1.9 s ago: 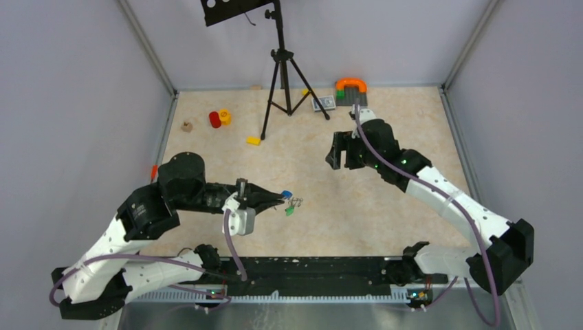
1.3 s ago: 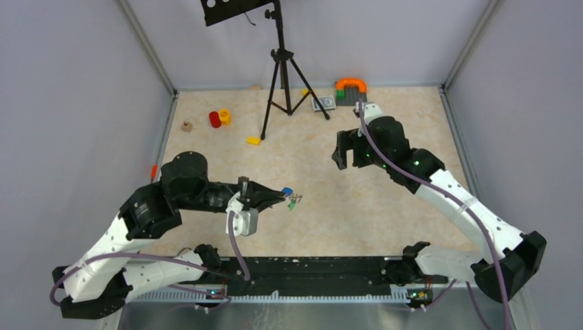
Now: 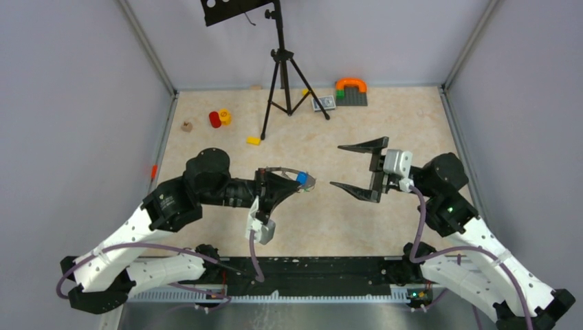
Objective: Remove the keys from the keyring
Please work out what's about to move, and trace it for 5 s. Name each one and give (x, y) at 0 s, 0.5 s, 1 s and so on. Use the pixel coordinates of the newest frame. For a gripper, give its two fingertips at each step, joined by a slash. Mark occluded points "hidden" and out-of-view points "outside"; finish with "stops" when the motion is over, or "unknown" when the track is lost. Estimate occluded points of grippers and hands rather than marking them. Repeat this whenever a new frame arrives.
large metal keyring with tagged keys: (287, 181) (287, 181) (287, 181) (287, 181) (287, 182) (288, 184) (289, 187) (290, 193) (291, 194) (291, 195) (293, 203)
robot's left gripper: (301, 187)/(301, 187) (301, 188)/(301, 188) (301, 186)/(301, 187) (300, 189)/(300, 189) (301, 191)/(301, 191) (300, 195)/(300, 195) (299, 200)/(299, 200) (302, 206)/(302, 206) stops
robot's right gripper: (331, 180)/(338, 149) (331, 183)/(337, 151) (332, 182)/(337, 152) (334, 200)/(333, 168) (322, 211)/(315, 189) (314, 205)/(311, 191) (307, 206)/(305, 196) (308, 208)/(305, 199) (306, 216)/(302, 205) (303, 216)/(301, 213) (302, 213)/(302, 213)

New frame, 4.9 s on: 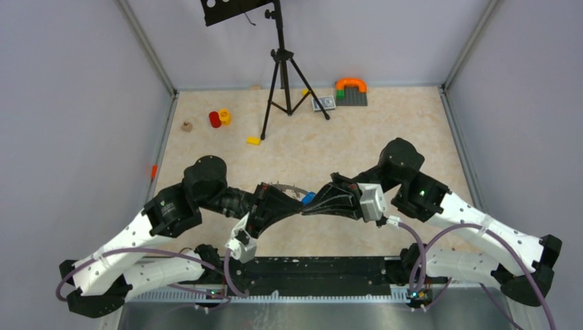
large metal keyring with tagged keys: (291, 198) (313, 238) (313, 212) (304, 197) (300, 182) (301, 184) (302, 190) (303, 187) (305, 185) (309, 187) (316, 188)
robot's left gripper: (303, 208)/(303, 210) (291, 193)/(287, 226) (293, 195)/(289, 234) (288, 156)/(297, 199) (284, 150)/(296, 192) (293, 150)/(305, 189) (298, 147)/(312, 182) (289, 144)/(306, 177) (294, 154)/(308, 189) (306, 156)/(318, 191) (306, 164)/(315, 200)
robot's right gripper: (302, 214)/(302, 214) (309, 213)/(309, 213) (322, 218)/(322, 218) (308, 191)/(308, 191) (300, 170)/(300, 170) (297, 160)/(297, 160) (296, 161)/(296, 161) (297, 160)/(297, 160) (298, 160)/(298, 160) (298, 163)/(298, 163) (305, 172)/(305, 172)

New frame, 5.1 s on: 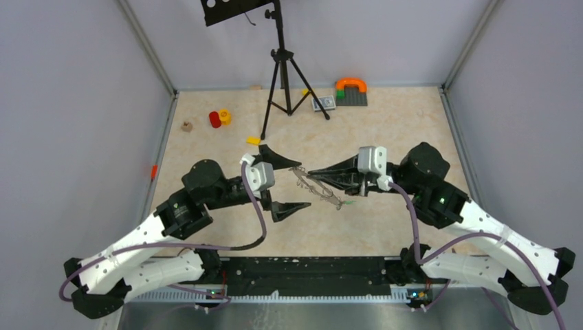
large metal keyring with tagged keys: (318, 188) (314, 209) (313, 219) (318, 217) (314, 220) (315, 217) (309, 210) (297, 198) (287, 186) (285, 188) (283, 190)
robot's left gripper: (303, 166)/(311, 202) (302, 173)/(306, 213) (322, 190)/(317, 225) (323, 198)/(317, 222) (322, 202)/(318, 219) (317, 210)/(317, 210) (311, 202)/(311, 202) (299, 197)/(299, 197) (295, 188)/(295, 188) (294, 191)/(294, 191) (290, 193)/(290, 193)
robot's right gripper: (308, 175)/(308, 175) (312, 206)/(312, 206) (314, 209)/(314, 209) (313, 209)/(313, 209) (312, 211)/(312, 211) (313, 210)/(313, 208) (329, 214)/(326, 201) (317, 190)/(319, 178) (311, 176)/(316, 163) (317, 162)/(329, 150) (327, 169)/(350, 162)

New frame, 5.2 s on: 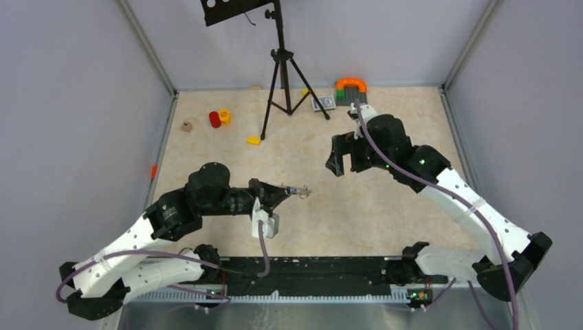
large metal keyring with tagged keys: (283, 191) (289, 188) (294, 185) stops
robot's left gripper: (291, 193)/(291, 193) (295, 193)/(295, 193) (301, 191)/(301, 191) stops
robot's right gripper: (328, 164)/(352, 156) (328, 161)/(347, 145) (333, 164)/(345, 140) (329, 169)/(336, 145) (307, 186)/(309, 171) (303, 196)/(304, 177) (300, 202)/(300, 188) (300, 198)/(300, 192) (301, 194)/(301, 191) (305, 197)/(305, 188) (302, 192)/(302, 189)

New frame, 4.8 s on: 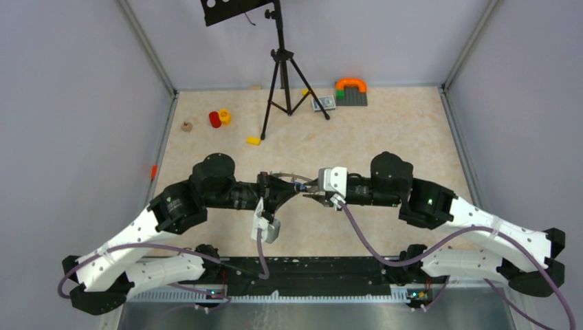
large metal keyring with tagged keys: (296, 183) (296, 186) (297, 188) (299, 189) (300, 191) (301, 191) (303, 191) (305, 194) (305, 198) (301, 200) (301, 202)
robot's left gripper: (301, 190)/(301, 190) (299, 189)/(299, 189) (299, 188)/(299, 191) (299, 185)/(298, 191) (299, 184)/(298, 193) (299, 184)/(298, 194) (298, 186)/(296, 197) (289, 187)/(288, 200) (294, 189)/(292, 206) (299, 190)/(296, 209) (300, 191)/(298, 205)

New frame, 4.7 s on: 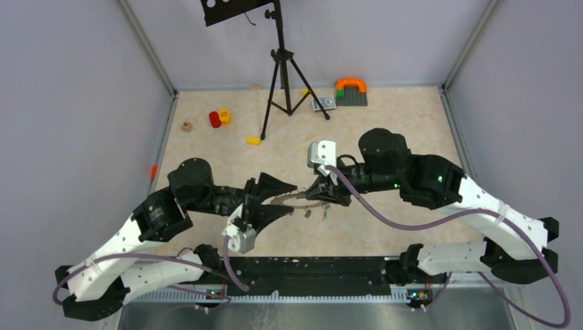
large metal keyring with tagged keys: (300, 201) (302, 202) (300, 201) (299, 201) (296, 202) (289, 202) (280, 203) (274, 206) (274, 210) (278, 211) (286, 229)
robot's left gripper: (299, 190)/(296, 209) (301, 191)/(299, 203) (299, 192)/(298, 198) (298, 192)/(298, 195) (296, 193)/(296, 193) (291, 192)/(291, 192) (283, 193)/(283, 193) (276, 196)/(276, 196) (275, 197)/(275, 197) (277, 197)/(277, 197) (283, 212)/(283, 212)
robot's right gripper: (306, 196)/(306, 195) (305, 198)/(305, 197) (306, 196)/(306, 196) (306, 195)/(306, 195) (304, 195)/(305, 190) (307, 187)/(319, 161) (348, 147)/(374, 141) (392, 159)/(418, 161) (391, 162)/(416, 164) (391, 158)/(417, 160) (391, 157)/(417, 160)

